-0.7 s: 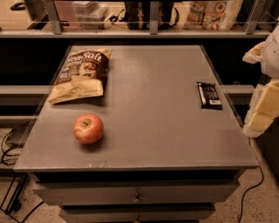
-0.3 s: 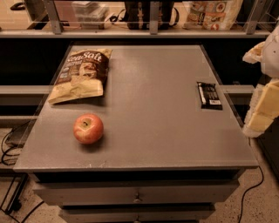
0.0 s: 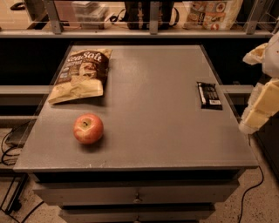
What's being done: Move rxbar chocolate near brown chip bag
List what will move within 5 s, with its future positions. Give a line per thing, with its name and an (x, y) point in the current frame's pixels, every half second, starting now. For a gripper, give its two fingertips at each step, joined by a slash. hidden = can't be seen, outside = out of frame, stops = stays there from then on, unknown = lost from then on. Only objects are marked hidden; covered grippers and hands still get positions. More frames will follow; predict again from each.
black rxbar chocolate bar: (210, 96) (210, 96) (210, 96) (210, 96) (210, 96) (210, 96) (210, 96) (210, 96) (209, 96) (209, 97) (206, 89)
robot gripper with yellow fingers: (245, 129)/(245, 60) (224, 121)/(231, 64) (213, 115)/(223, 66) (207, 112)/(218, 67) (205, 113)/(216, 69) (204, 112)/(210, 69) (203, 114)/(205, 74) (202, 117)/(202, 80) (201, 110)/(201, 82) (199, 104)/(200, 85) (196, 95)/(197, 76)

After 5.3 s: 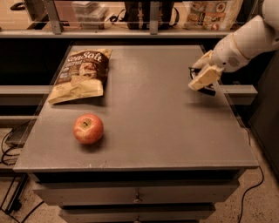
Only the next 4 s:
black rxbar chocolate bar: (202, 81) (180, 72) (164, 71) (155, 67) (138, 67) (121, 68) (106, 71) (104, 78) (112, 90)
brown Sea Salt chip bag: (82, 76) (82, 76) (82, 76) (82, 76) (82, 76) (82, 76) (82, 76) (78, 75) (75, 75)
robot gripper with yellow fingers: (192, 86)/(194, 67) (170, 69)/(172, 54) (160, 61)/(161, 54) (154, 59)/(154, 55) (138, 59)/(138, 55) (123, 59)/(123, 55) (107, 62)/(107, 57) (99, 69)/(102, 62) (92, 80)/(102, 64)

